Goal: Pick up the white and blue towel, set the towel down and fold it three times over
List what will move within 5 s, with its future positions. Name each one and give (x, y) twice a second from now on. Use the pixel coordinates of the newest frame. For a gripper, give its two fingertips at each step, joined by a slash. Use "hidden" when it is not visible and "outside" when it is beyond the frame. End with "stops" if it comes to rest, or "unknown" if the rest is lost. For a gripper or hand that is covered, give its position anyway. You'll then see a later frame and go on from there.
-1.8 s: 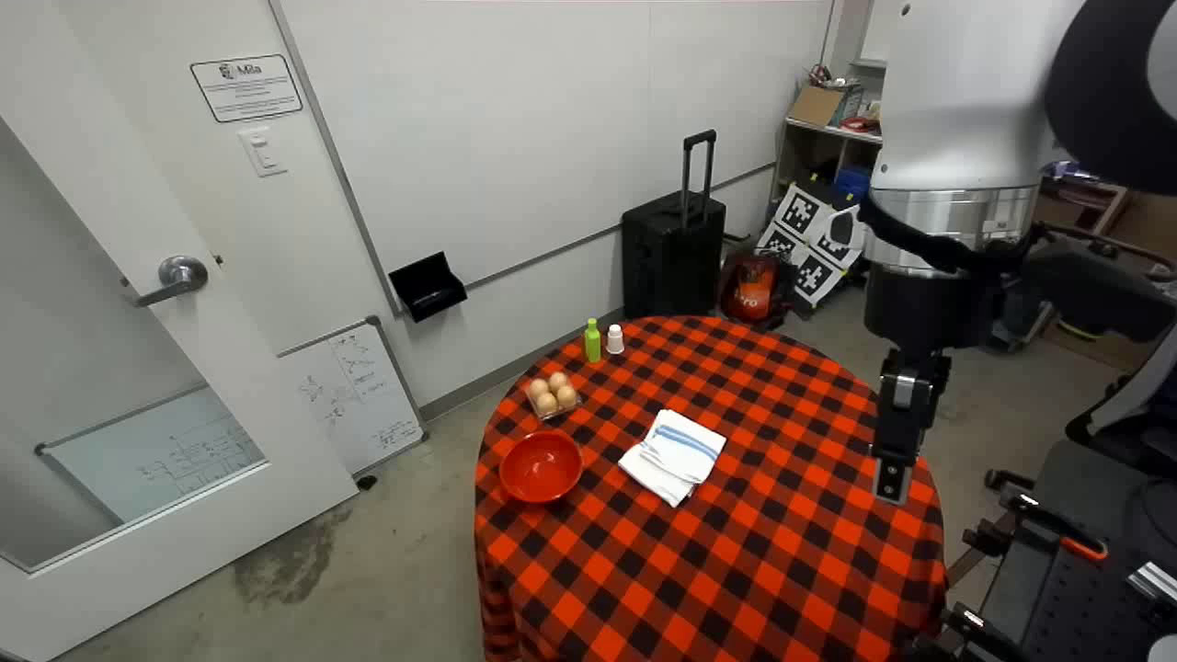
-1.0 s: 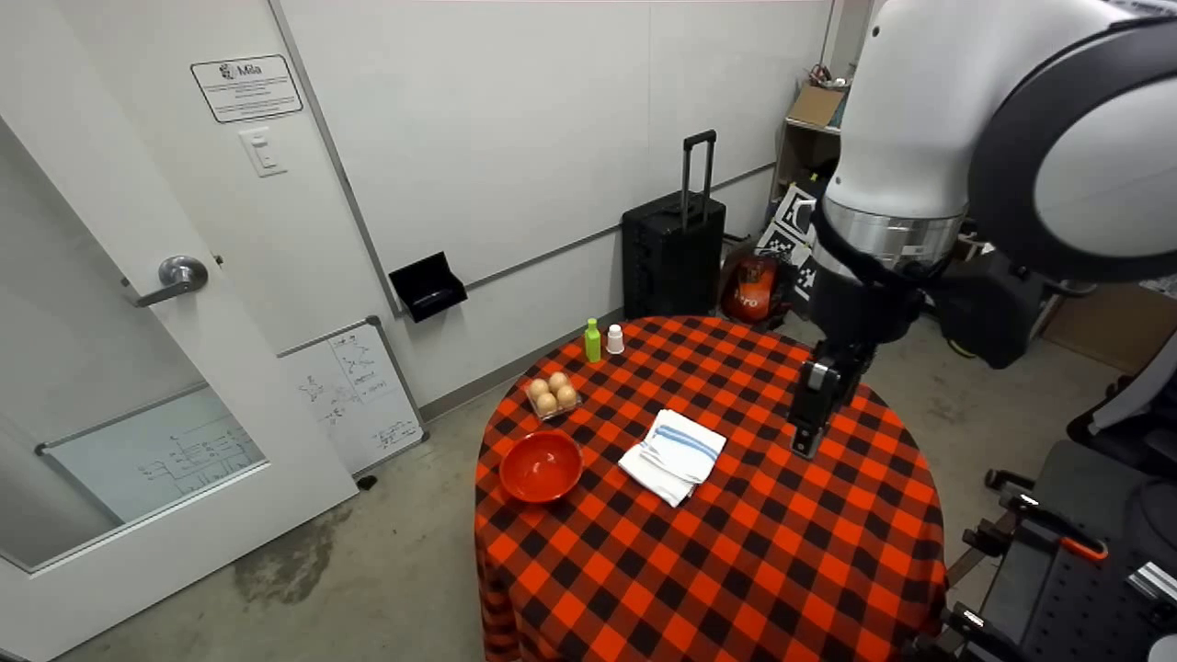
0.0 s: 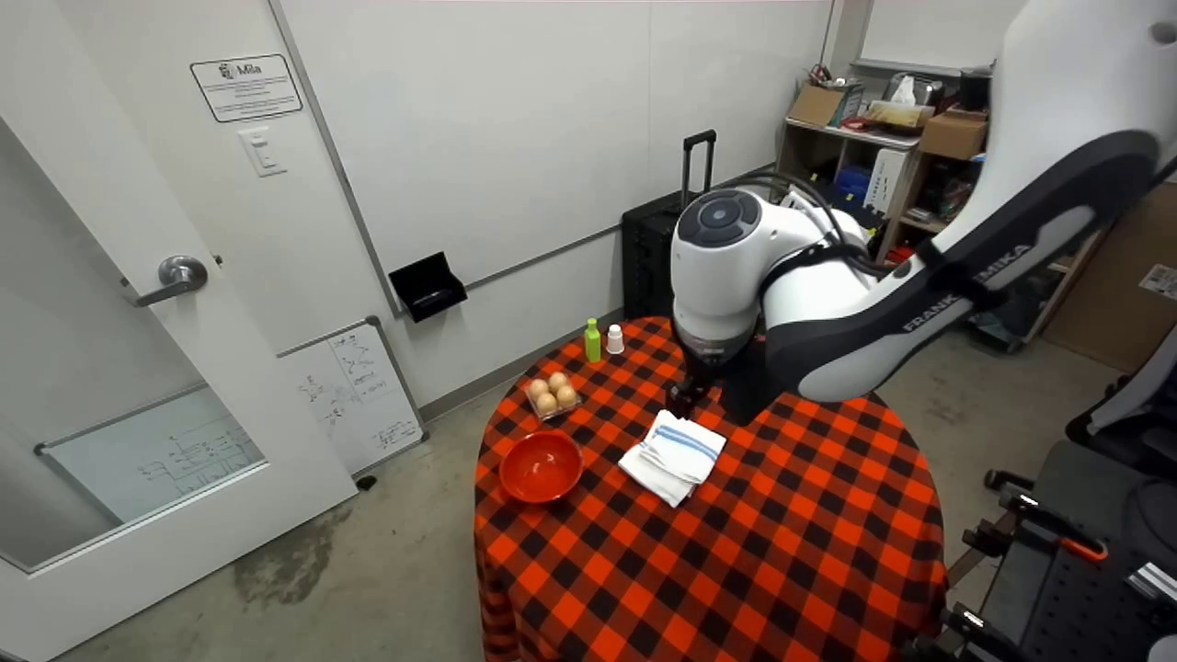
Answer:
white towel with blue stripes: (673, 458) (673, 458) (673, 458) (673, 458) (673, 458) (672, 457) (671, 455) (669, 448) (674, 438) (702, 413) (764, 365)
gripper: (730, 375)/(688, 412) (707, 408)/(669, 442) (691, 439)/(662, 477) (680, 441)/(660, 480) (676, 431)/(659, 467) (665, 438)/(658, 454) (657, 435)/(656, 437) (654, 396)/(652, 399) (673, 357)/(671, 360) (721, 307)/(720, 309) (818, 233)/(816, 236)

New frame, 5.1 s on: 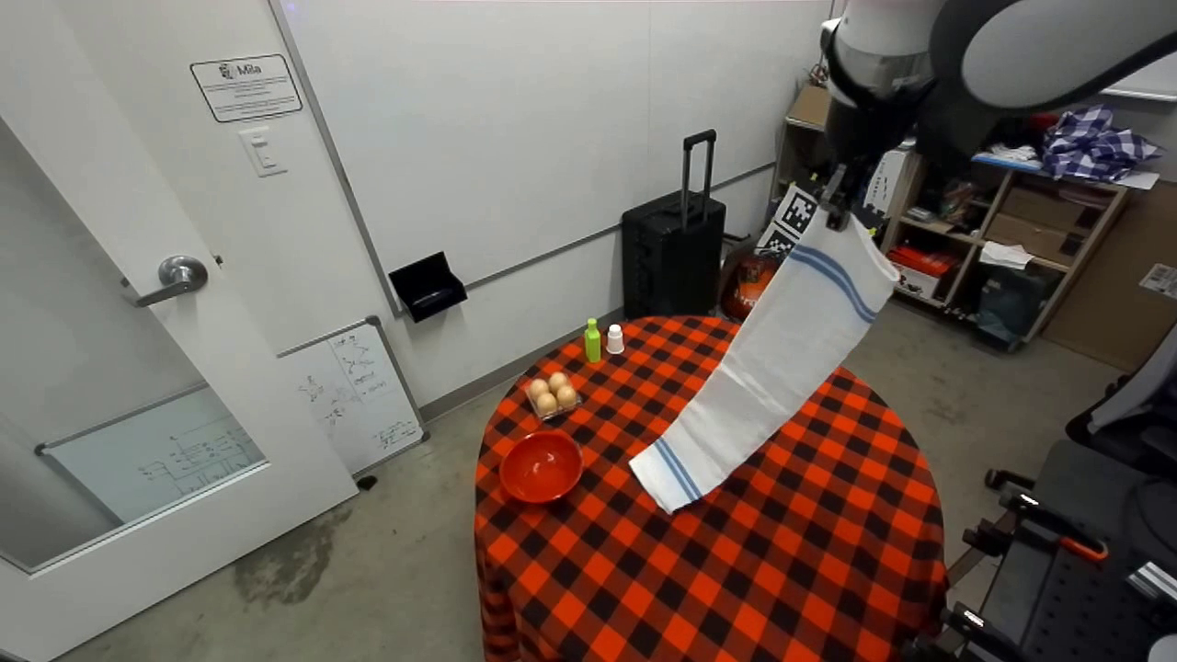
white towel with blue stripes: (776, 357) (821, 325) (860, 279) (899, 225) (909, 230) (874, 269) (823, 301) (818, 294) (816, 307) (812, 342) (808, 377)
gripper: (834, 221)/(832, 224) (892, 159)/(889, 161) (908, 117)/(905, 119) (962, 54)/(958, 56) (980, 60)/(977, 62) (925, 122)/(922, 122) (878, 131)/(874, 129) (871, 117)/(868, 114) (850, 97)/(847, 94) (852, 104)/(849, 101) (840, 218)/(836, 216)

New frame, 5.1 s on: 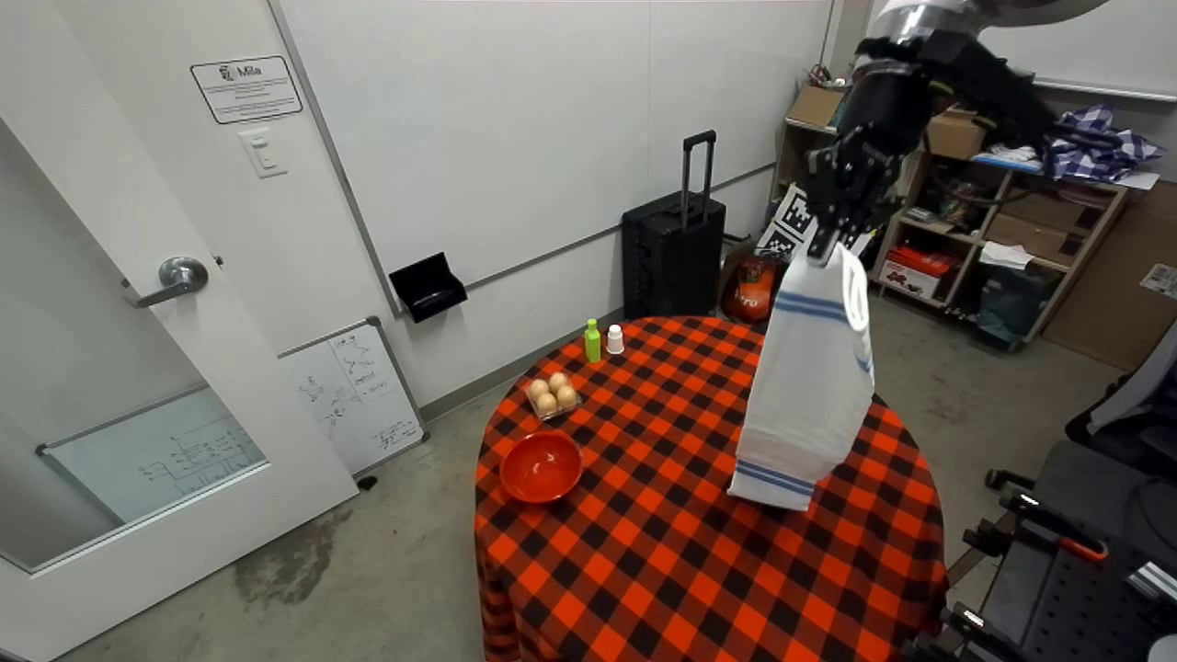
white towel with blue stripes: (807, 386) (774, 459) (740, 531) (719, 578) (723, 575) (727, 572) (733, 561) (738, 557) (741, 554) (742, 547) (745, 538)
gripper: (821, 269)/(818, 267) (723, 441)/(719, 441) (664, 509)/(661, 511) (670, 517)/(667, 518) (700, 494)/(698, 495) (716, 482)/(714, 484) (734, 453)/(731, 454) (750, 457)/(748, 458) (759, 440)/(757, 442) (761, 425)/(759, 427) (762, 415)/(760, 417)

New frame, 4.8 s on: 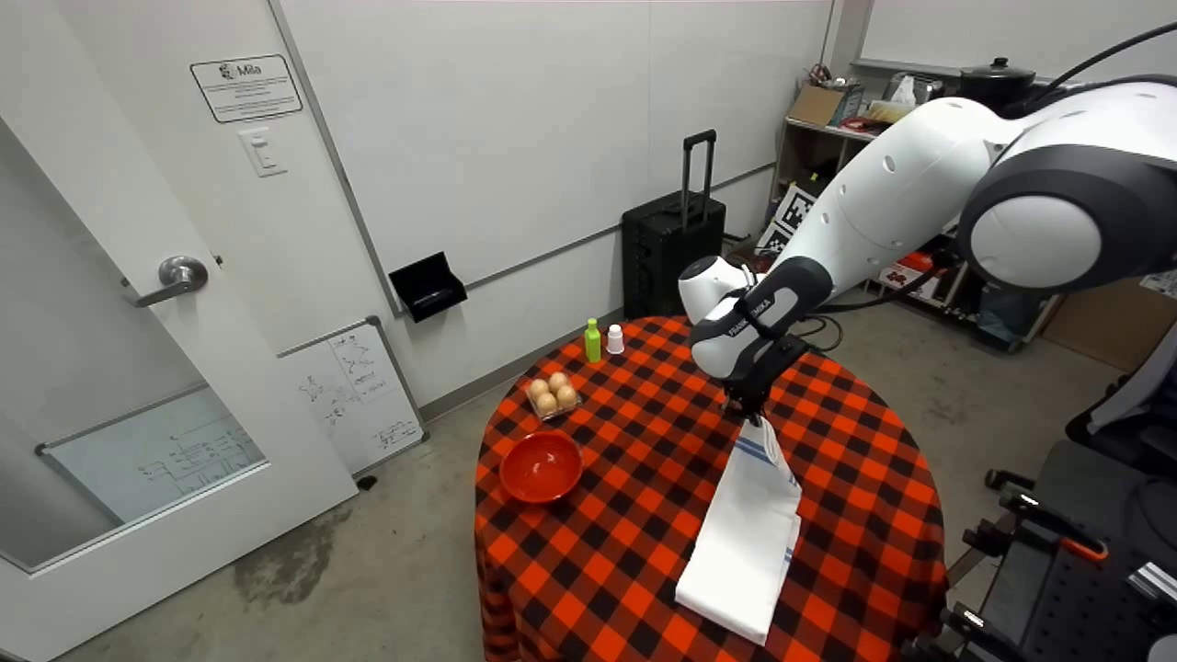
gripper: (762, 421)/(760, 422) (764, 403)/(762, 405) (767, 403)/(764, 405) (772, 415)/(770, 416) (741, 460)/(739, 462) (719, 499)/(718, 501) (738, 519)/(738, 521) (725, 540)/(725, 542) (715, 545)/(714, 548) (736, 566)/(736, 568) (727, 566)/(727, 581)

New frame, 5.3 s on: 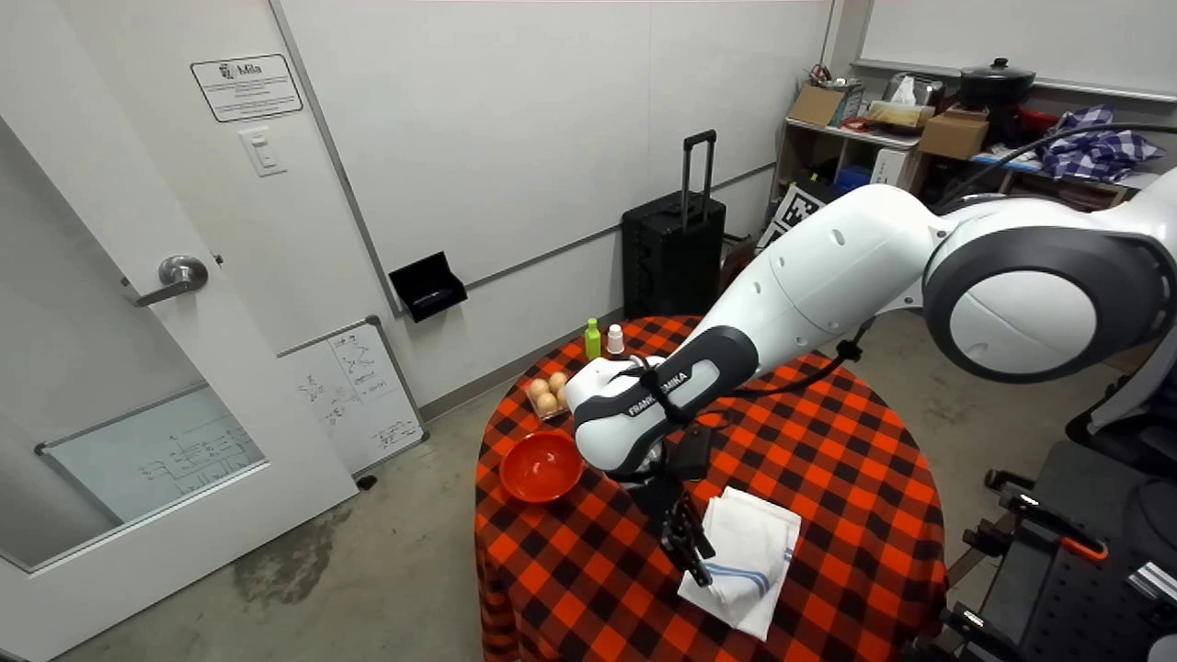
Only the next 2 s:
gripper: (713, 555)/(710, 581) (666, 509)/(651, 543) (680, 467)/(659, 502) (717, 433)/(681, 468) (784, 424)/(744, 458)

